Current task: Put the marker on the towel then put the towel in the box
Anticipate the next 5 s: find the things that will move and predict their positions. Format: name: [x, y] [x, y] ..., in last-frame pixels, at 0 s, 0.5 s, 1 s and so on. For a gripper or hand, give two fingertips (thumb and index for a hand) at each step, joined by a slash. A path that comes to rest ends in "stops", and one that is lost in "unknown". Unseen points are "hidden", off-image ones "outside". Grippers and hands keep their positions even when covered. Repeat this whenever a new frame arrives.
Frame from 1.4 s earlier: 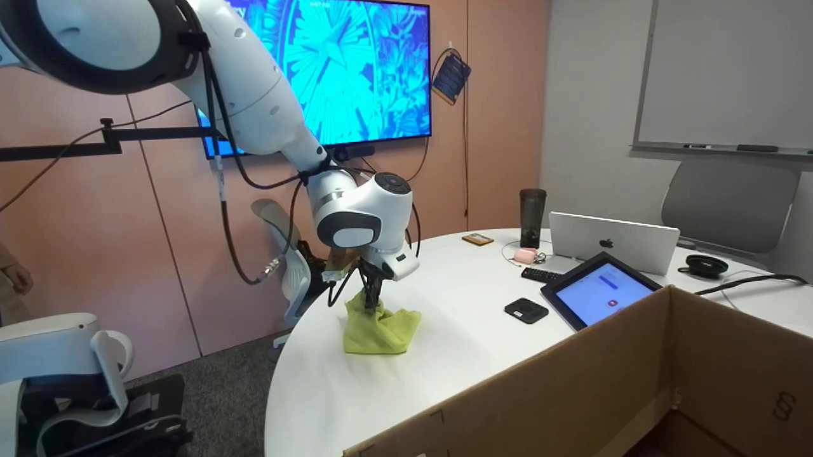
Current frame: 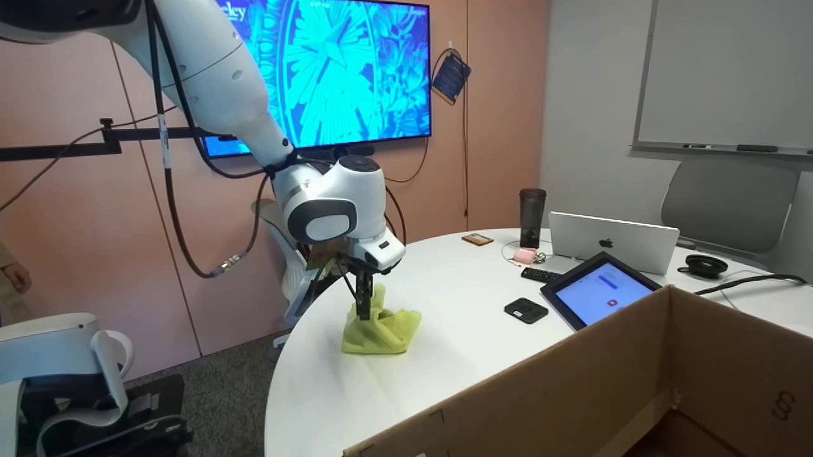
green towel: [379, 328] [379, 328] [379, 328] [380, 328] [380, 329] [379, 330] [383, 331] [400, 320] [432, 292] [487, 281] [577, 304]
person's hand: [25, 278]/[25, 289] [24, 278]/[24, 289] [24, 276]/[24, 288] [26, 275]/[24, 287] [28, 276]/[28, 287] [28, 278]/[27, 290] [30, 280]/[28, 291] [30, 282]/[28, 294] [27, 286]/[24, 299] [20, 292]/[17, 306] [17, 295]/[13, 309]
gripper: [365, 318]/[367, 289] [358, 335]/[358, 307] [364, 333]/[360, 307] [382, 338]/[374, 313] [385, 351]/[373, 328] [381, 353]/[371, 336] [380, 351]/[378, 346] [397, 333]/[396, 333] [428, 309]/[427, 308] [474, 299]/[474, 298] [552, 321]/[553, 319]

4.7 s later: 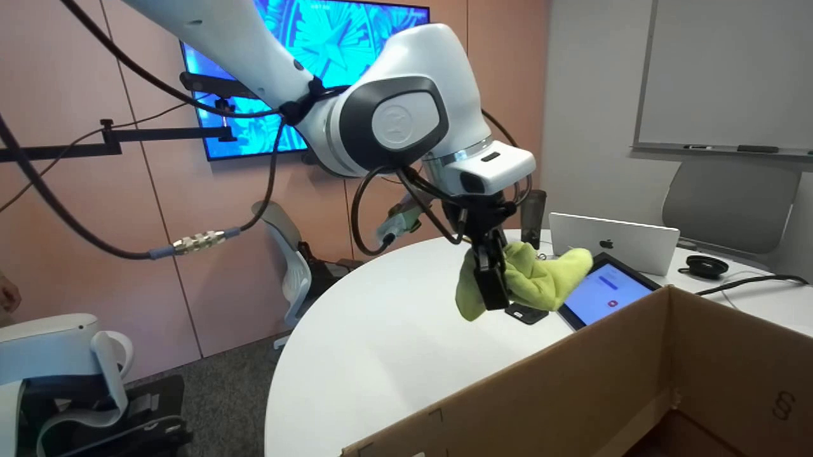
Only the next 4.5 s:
green towel: [520, 281] [627, 324] [716, 379] [743, 438] hidden hidden hidden hidden hidden hidden
person's hand: [17, 296]/[13, 310] [18, 294]/[14, 308] [19, 291]/[15, 304] [18, 287]/[14, 300] [17, 286]/[13, 298] [19, 286]/[15, 299] [20, 289]/[16, 303] [23, 290]/[20, 303] [28, 289]/[26, 302] [30, 288]/[28, 302]
gripper: [508, 305]/[508, 303] [589, 338]/[589, 337] [669, 403]/[670, 401] outside outside outside outside [545, 328]/[596, 277] [440, 212]/[468, 181] [349, 183]/[370, 162]

